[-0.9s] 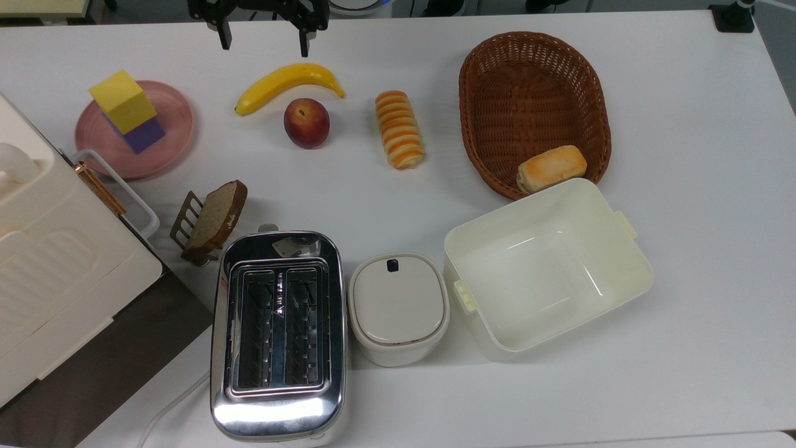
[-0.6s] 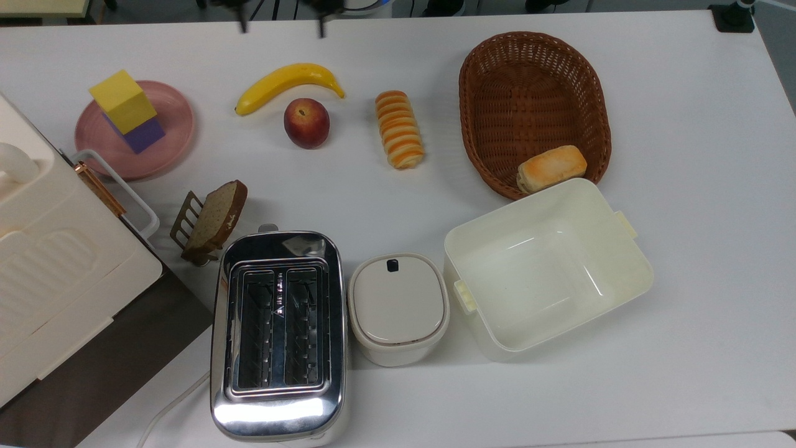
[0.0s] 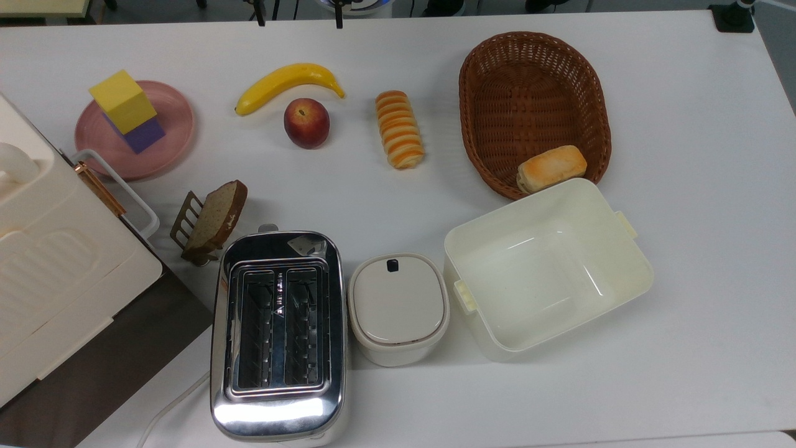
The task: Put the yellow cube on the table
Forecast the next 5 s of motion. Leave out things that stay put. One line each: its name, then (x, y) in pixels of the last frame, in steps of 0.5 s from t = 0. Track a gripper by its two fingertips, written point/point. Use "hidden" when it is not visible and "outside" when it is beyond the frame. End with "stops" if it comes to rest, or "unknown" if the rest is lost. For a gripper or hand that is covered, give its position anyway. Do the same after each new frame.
gripper: (264, 22)/(334, 23) (227, 9)/(296, 16) outside/(213, 17) (118, 28)/(148, 60) (94, 34)/(117, 69) (89, 37)/(112, 71) (93, 61)/(118, 95) (96, 75)/(121, 109) (102, 87)/(128, 121) (106, 88)/(132, 122) (111, 98)/(127, 118)

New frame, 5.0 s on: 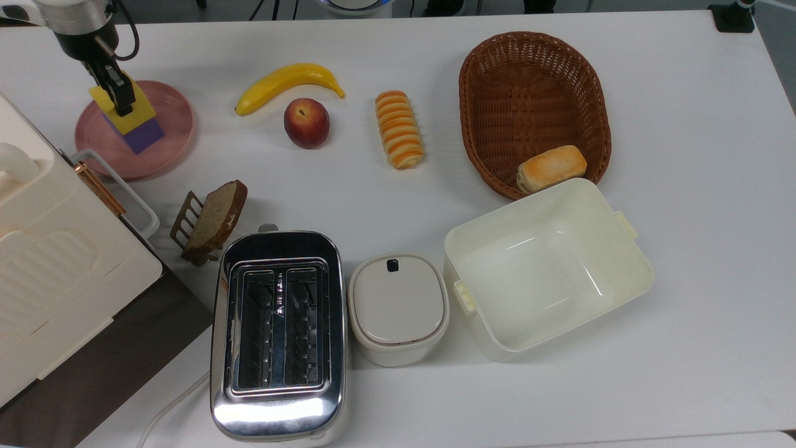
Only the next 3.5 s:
yellow cube: (123, 103) (146, 116) (231, 143) (267, 154) (318, 161) (353, 186) stops
gripper: (111, 98)/(127, 118) (130, 107)/(149, 125) (214, 136)/(239, 151) (248, 149)/(275, 163) (298, 156)/(330, 167) (287, 149)/(338, 168) (245, 106)/(302, 125) (225, 7)/(292, 18)

